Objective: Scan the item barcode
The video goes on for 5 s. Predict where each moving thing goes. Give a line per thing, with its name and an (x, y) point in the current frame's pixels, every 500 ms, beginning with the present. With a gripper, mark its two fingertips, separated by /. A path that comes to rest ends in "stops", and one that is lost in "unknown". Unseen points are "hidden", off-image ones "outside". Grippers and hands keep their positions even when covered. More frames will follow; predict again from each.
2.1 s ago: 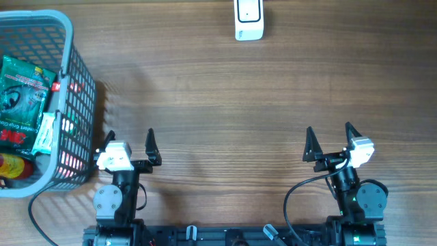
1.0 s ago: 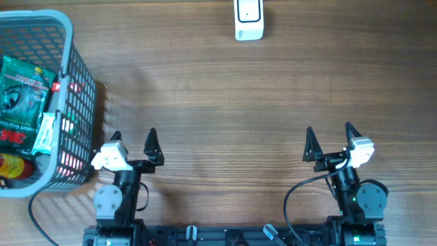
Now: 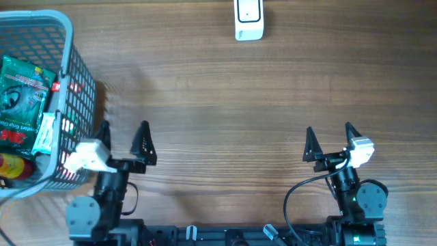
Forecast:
robot's left gripper: (107, 120)/(145, 120) (110, 100)/(148, 95) (9, 106)/(33, 64) (26, 140)/(26, 100) (62, 148)/(57, 116) (72, 140)/(68, 108) (81, 138)/(79, 114) (78, 142)/(77, 122) (20, 109)/(15, 80) (152, 92)/(166, 70) (214, 116)/(228, 101)

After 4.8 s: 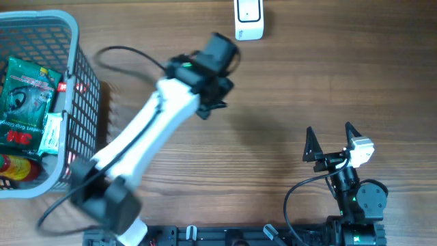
small pink packet: hidden hidden hidden hidden hidden hidden hidden hidden (66, 131) (138, 110) (197, 96)
robot's left gripper: (207, 107)/(222, 90) (219, 120)/(232, 105) (216, 129)/(235, 106) (162, 72)/(187, 36) (8, 151)/outside (45, 154)/(48, 125) (71, 171)/(78, 149) (77, 166)/(77, 166) outside (135, 64)/(136, 63) (197, 86)/(197, 85)

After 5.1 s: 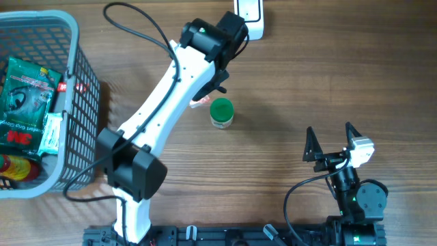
small pink packet: (198, 98) (190, 103) (194, 117) stops
red sauce bottle with yellow label: (16, 167) (16, 167) (16, 167) hidden (16, 167) (16, 167) (15, 167) (14, 167) (10, 167) (4, 166) hidden
robot's left gripper: (198, 89)/(199, 88) (188, 93)/(190, 92) (189, 127)/(205, 112) (97, 81)/(120, 42) outside outside outside (1, 178)/(15, 149) outside/(8, 148) outside outside

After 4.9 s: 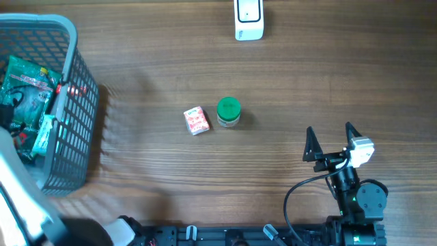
red sauce bottle with yellow label: hidden (53, 78) (109, 79) (161, 88) (174, 97) hidden (175, 93) stops
robot's left gripper: outside outside (86, 84)/(92, 70) (153, 87)/(164, 78) (163, 92)/(174, 85) (162, 96)/(185, 79) (95, 72)/(124, 37) outside (22, 149)/(31, 115) (47, 136)/(59, 107) (51, 134)/(56, 123)

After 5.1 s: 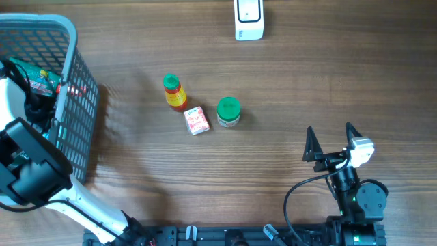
light teal wipes pack: (46, 135) (24, 123) (53, 58) (224, 64) (241, 82) (258, 100) (272, 115) (272, 118) (265, 115) stops
green 3M gloves package: (25, 111) (36, 128) (36, 128) (36, 128) (36, 128) (36, 128) (36, 128) (36, 128) (36, 128) (36, 128) hidden
robot's left gripper: (53, 128)/(54, 126) (22, 110)/(22, 109) (43, 49)/(43, 48) (231, 46)/(231, 46) (277, 90)/(278, 90) (264, 111)/(285, 97) (276, 102)/(276, 102) (281, 122)/(282, 122) (271, 120)/(302, 125) (236, 41)/(280, 43) (11, 103)/(28, 52)

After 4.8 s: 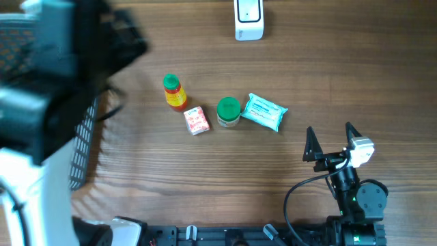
green 3M gloves package: hidden hidden (36, 128) (36, 128) (36, 133) (27, 70) (108, 64) (202, 86) (229, 97) (255, 104) (277, 104)
robot's left gripper: (95, 50)/(140, 25) outside (51, 132)/(26, 107) (63, 132)/(48, 116) (53, 134)/(52, 134) outside (103, 93)/(103, 93) (204, 88)/(204, 88) (239, 101)/(240, 101) (249, 106)/(249, 105) (276, 95)/(276, 95)

